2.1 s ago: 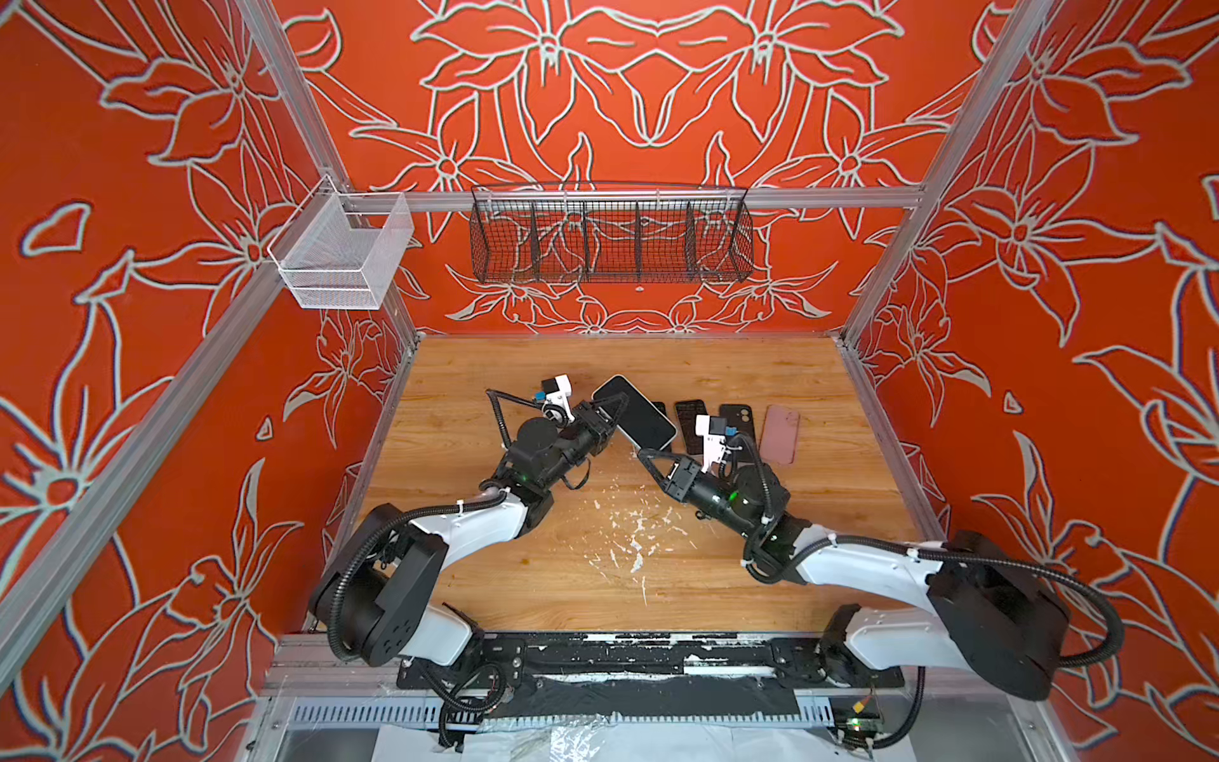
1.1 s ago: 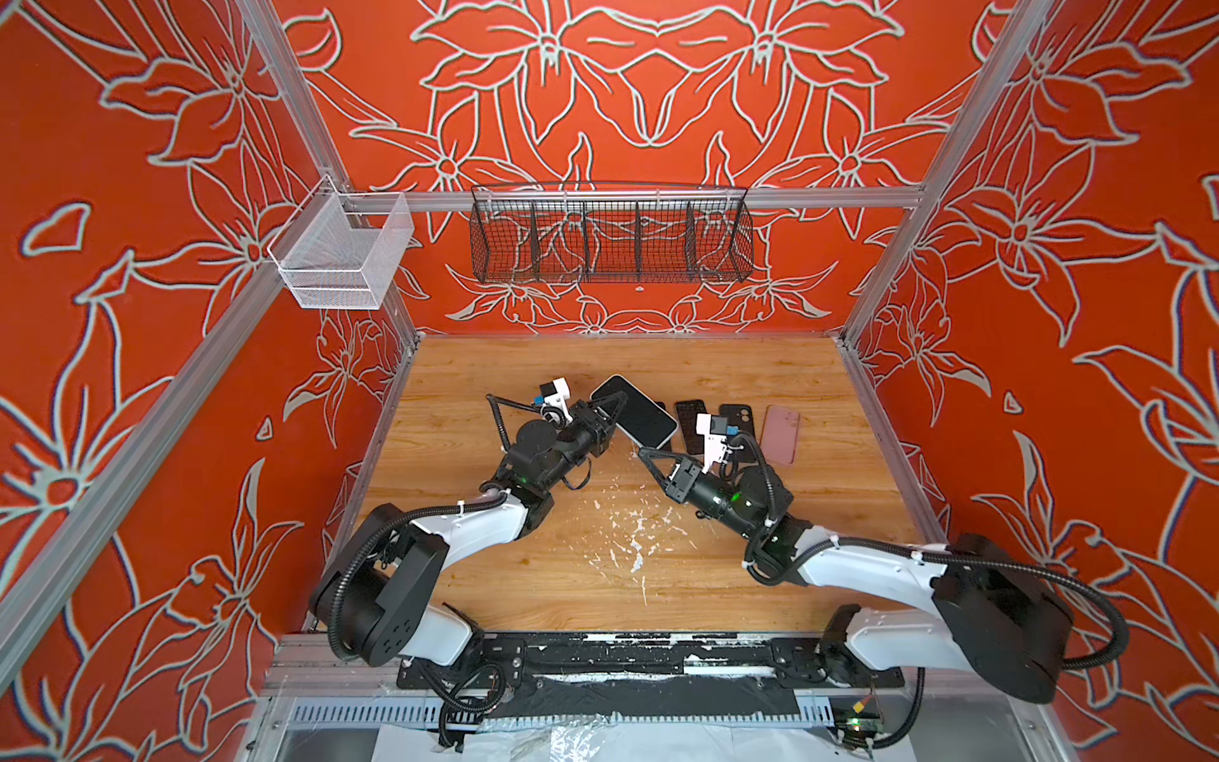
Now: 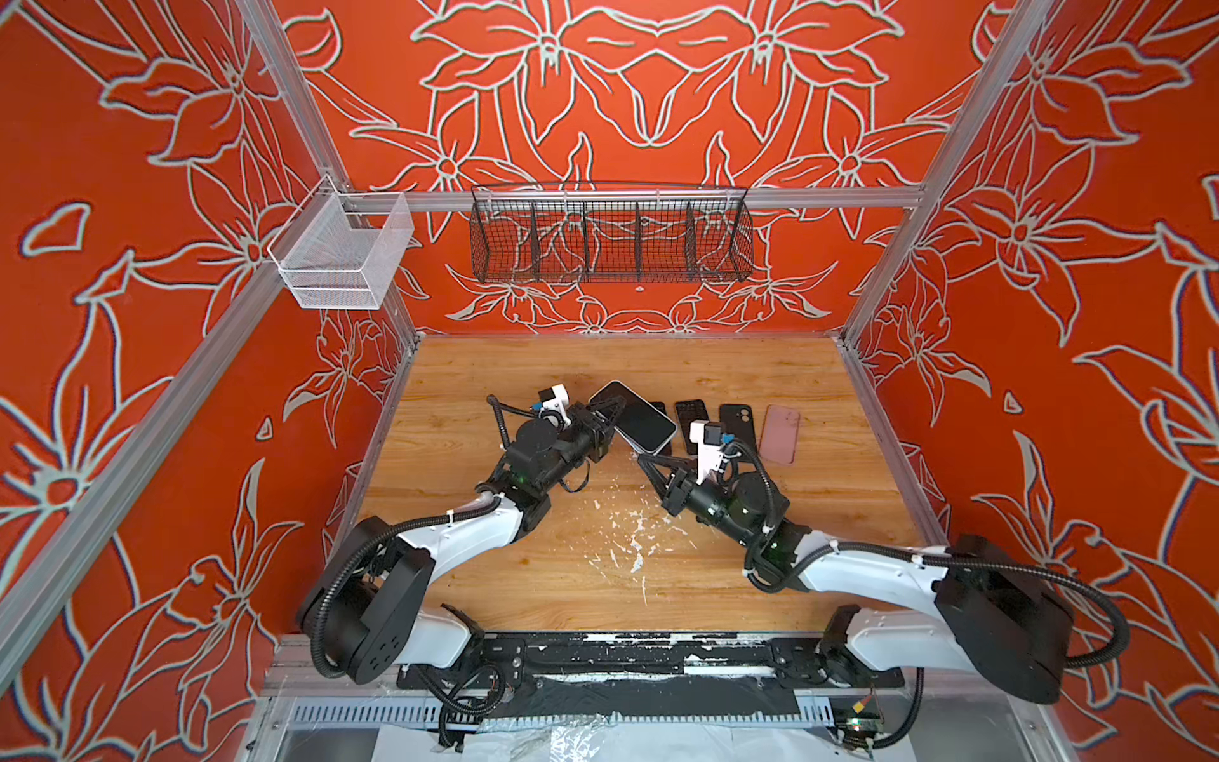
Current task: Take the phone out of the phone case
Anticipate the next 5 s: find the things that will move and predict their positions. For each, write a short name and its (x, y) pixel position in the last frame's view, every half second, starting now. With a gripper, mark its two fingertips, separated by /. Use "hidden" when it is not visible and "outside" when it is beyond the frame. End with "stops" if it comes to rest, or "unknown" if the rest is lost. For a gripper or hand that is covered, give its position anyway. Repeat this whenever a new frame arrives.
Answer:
black smartphone: (632, 419) (635, 417) (638, 416) (618, 415) (599, 426) (598, 437) (598, 440) stops
light blue phone case: (632, 419) (635, 418) (638, 417) (618, 416) (599, 426) (598, 437) (598, 440) stops
left gripper: (623, 404)/(623, 417) (626, 400)/(625, 414) (630, 397)/(628, 410) (614, 395)/(613, 407) (603, 406)/(602, 415) (606, 416)/(605, 424) (609, 419)/(607, 427) stops
right gripper: (636, 457)/(648, 453) (653, 462)/(664, 458) (671, 468)/(680, 462) (674, 463)/(686, 453) (656, 462)/(674, 442) (640, 474)/(656, 444) (630, 493)/(641, 462) (619, 504)/(631, 474) (611, 504)/(624, 477) stops

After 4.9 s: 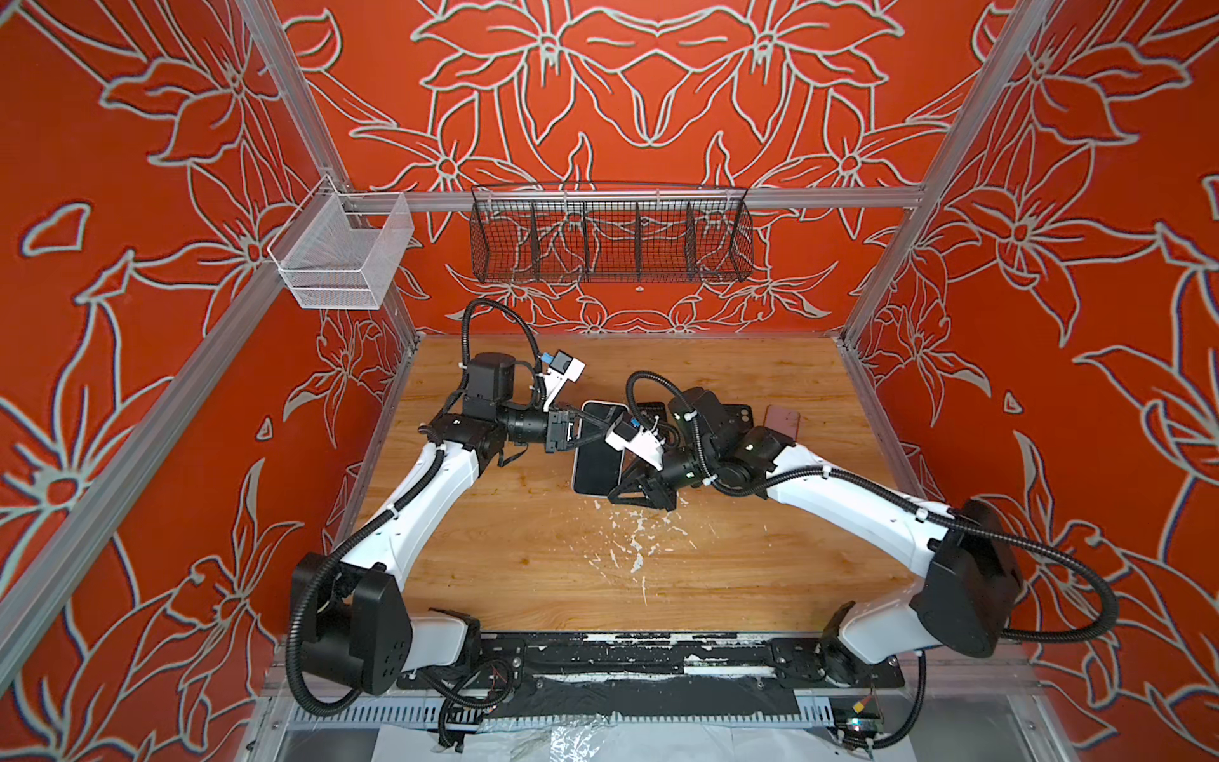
black smartphone: (598, 448) (601, 451) (608, 451) (613, 452) (617, 453) stops
light blue phone case: (598, 448) (601, 451) (608, 451) (613, 452) (617, 453) stops

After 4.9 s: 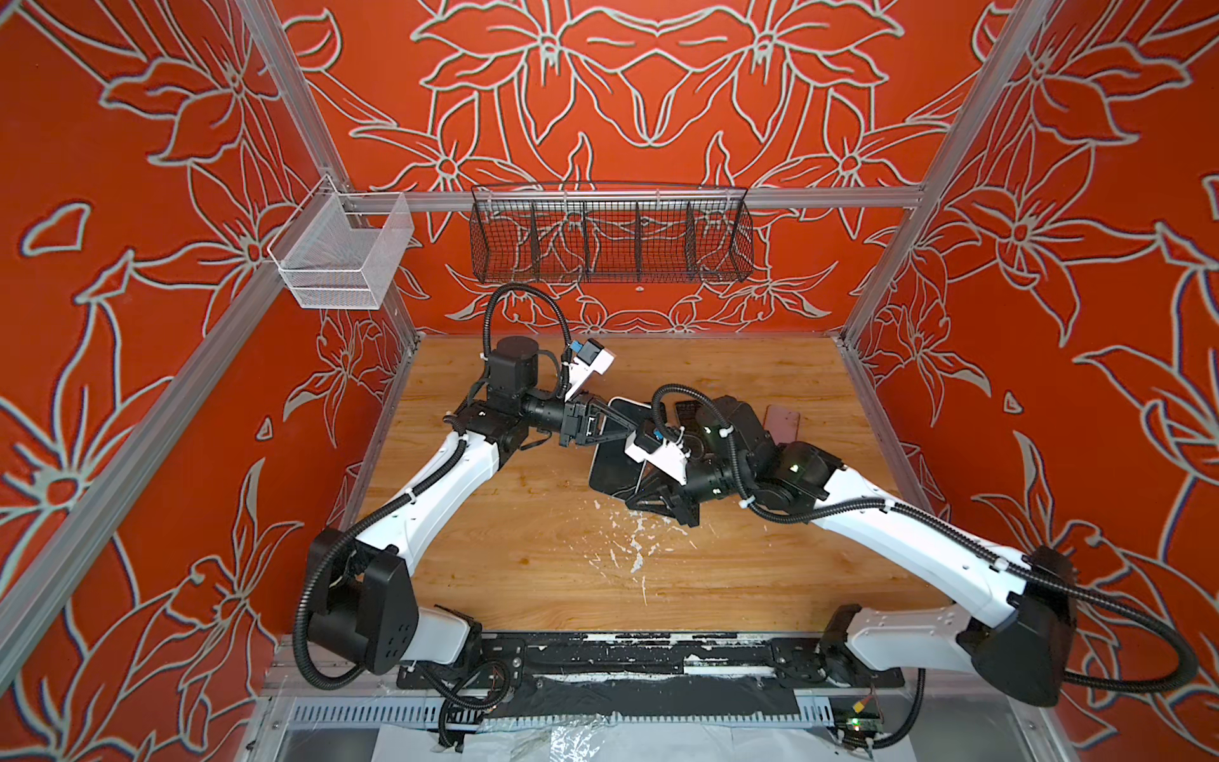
black smartphone: (623, 448) (623, 450) (619, 451) (619, 451) (616, 439) (594, 431) (593, 424) stops
light blue phone case: (623, 448) (623, 450) (619, 451) (619, 451) (616, 439) (594, 431) (593, 425) stops
left gripper: (630, 425)/(627, 432) (630, 425)/(627, 432) (630, 429)/(627, 436) (631, 426)/(627, 434) (624, 414)/(621, 423) (584, 409)/(584, 422) stops
right gripper: (627, 505)/(634, 491) (627, 505)/(634, 493) (629, 511)/(636, 497) (632, 507)/(638, 495) (643, 492)/(648, 477) (637, 479)/(649, 463) (624, 473)/(639, 461) (617, 466)/(631, 458) (614, 462)/(627, 454) stops

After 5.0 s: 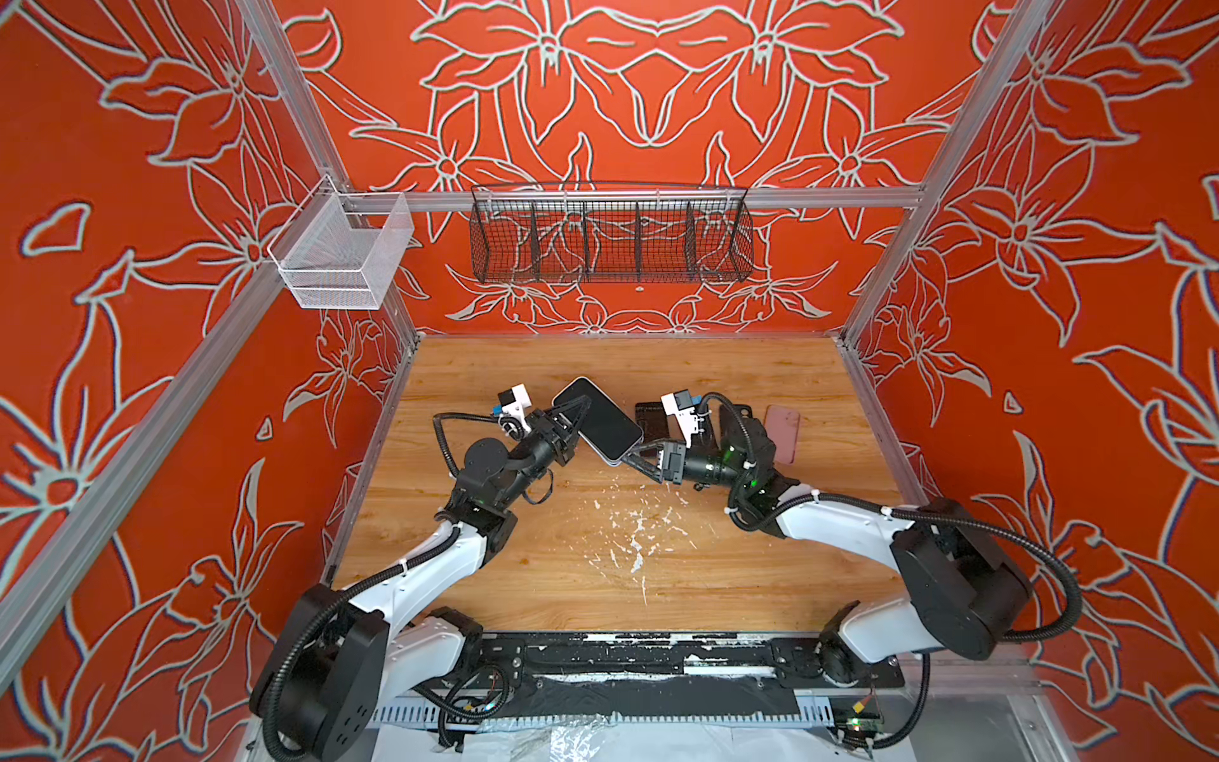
black smartphone: (598, 421) (603, 421) (608, 421) (615, 419) (624, 417) (629, 414) (628, 413) (621, 411) stops
light blue phone case: (598, 421) (603, 421) (608, 421) (615, 419) (624, 419) (629, 416) (628, 417) (621, 414) stops
left gripper: (587, 400)/(587, 413) (592, 400)/(592, 413) (598, 400)/(598, 413) (606, 398)/(606, 412) (609, 395)/(608, 411) (608, 391)/(605, 419) (596, 393)/(593, 421) (594, 408)/(591, 446) (610, 413)/(606, 457) (621, 411)/(617, 456) (623, 408)/(620, 455)
right gripper: (621, 457)/(632, 450) (630, 455)/(640, 445) (638, 453)/(647, 442) (644, 453)/(654, 444) (651, 452)/(660, 442) (653, 450)/(662, 440) (648, 448)/(657, 439) (640, 445)/(650, 435) stops

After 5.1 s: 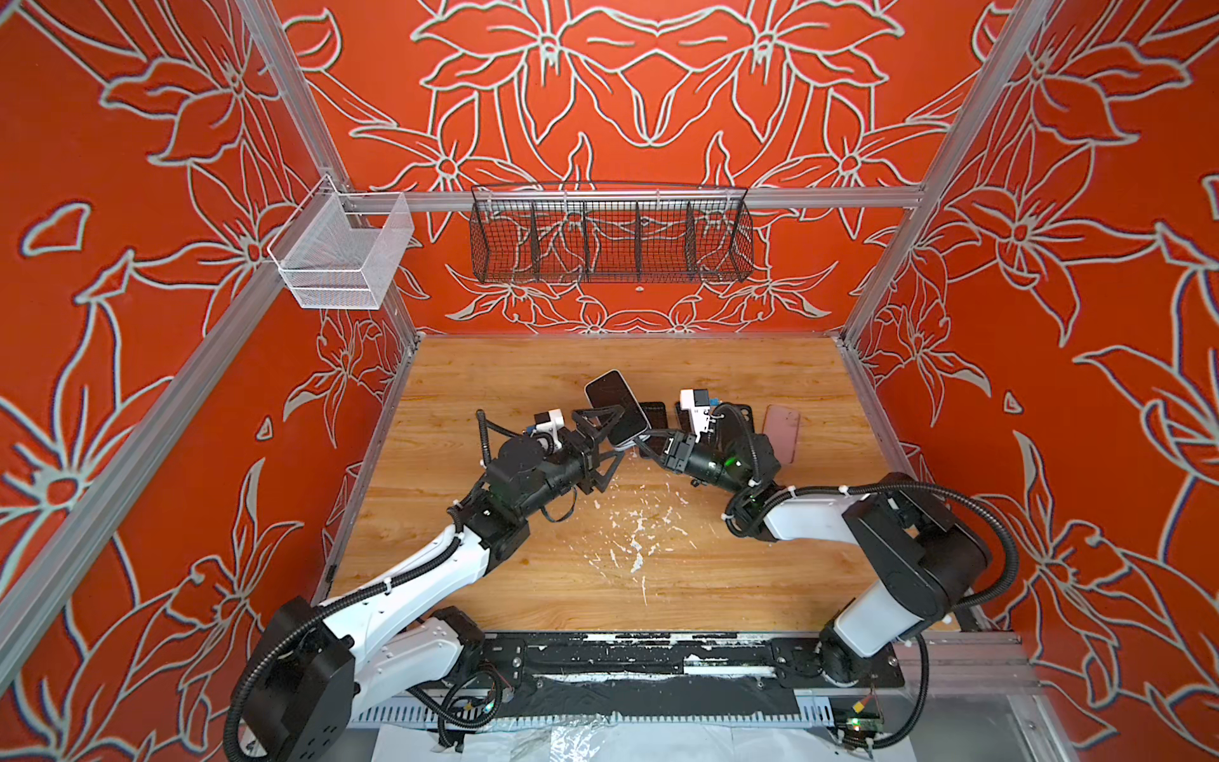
left gripper: (623, 408)/(621, 455) (623, 406)/(623, 455) (627, 408)/(628, 454) (629, 408)/(631, 453) (624, 405)/(626, 451) (623, 403)/(623, 450) (623, 402)/(620, 450) (620, 403)/(616, 447) (616, 407)/(613, 441) (616, 414)/(616, 434) (623, 415)/(621, 431)

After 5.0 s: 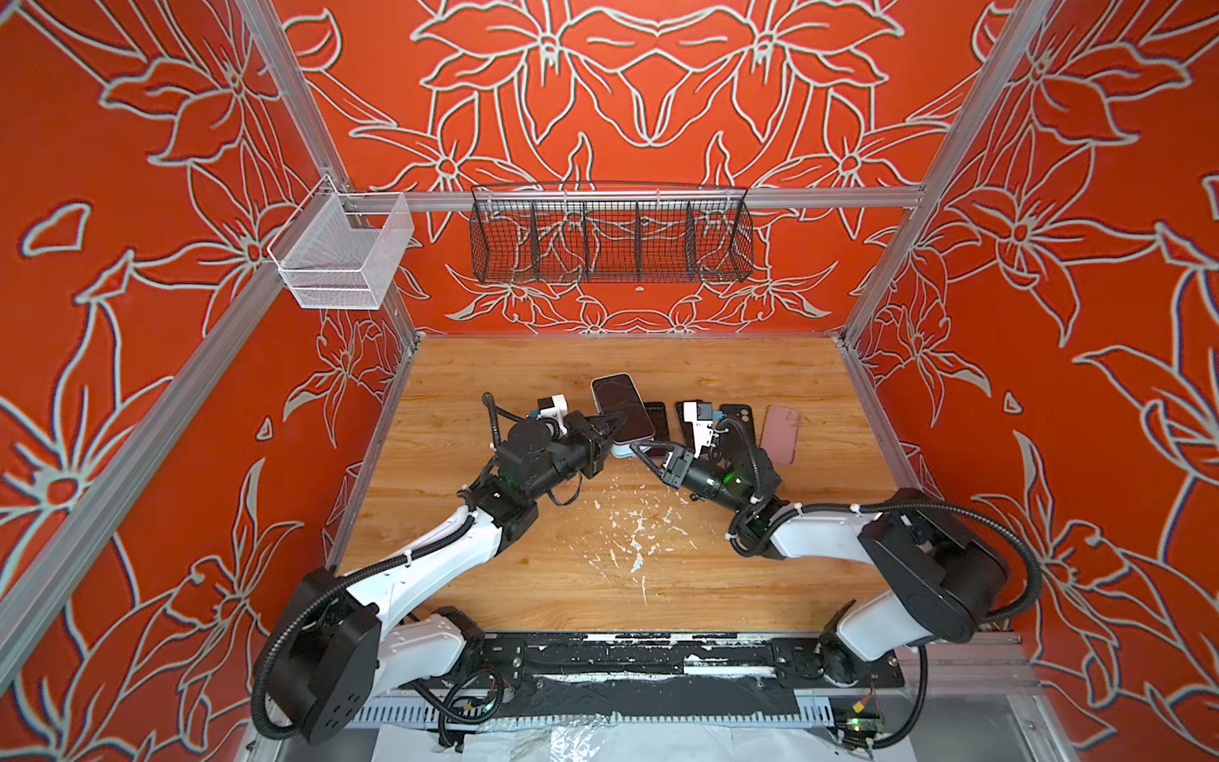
black smartphone: (621, 408) (622, 410) (620, 414) (615, 418) (610, 421) (610, 429) (613, 438) stops
light blue phone case: (623, 417) (661, 443) (689, 465) (710, 484) (731, 503) (739, 511) stops
left gripper: (623, 415)/(621, 431) (624, 419)/(621, 432) (620, 423)/(616, 435) (612, 427)/(609, 439) (603, 431)/(601, 442) (601, 435)/(599, 446) (602, 438)/(600, 450) (599, 431)/(598, 448) (576, 417)/(578, 440) (531, 448)/(533, 471) (519, 451)/(522, 475)
right gripper: (630, 448)/(642, 442) (667, 474)/(677, 468) (697, 491)/(706, 484) (722, 502)/(730, 494) (746, 514)/(754, 505) (756, 516)/(767, 506) (756, 512)/(771, 501) (749, 494)/(765, 479) (755, 465)/(762, 440) (765, 461)/(769, 436) (761, 472)/(765, 447)

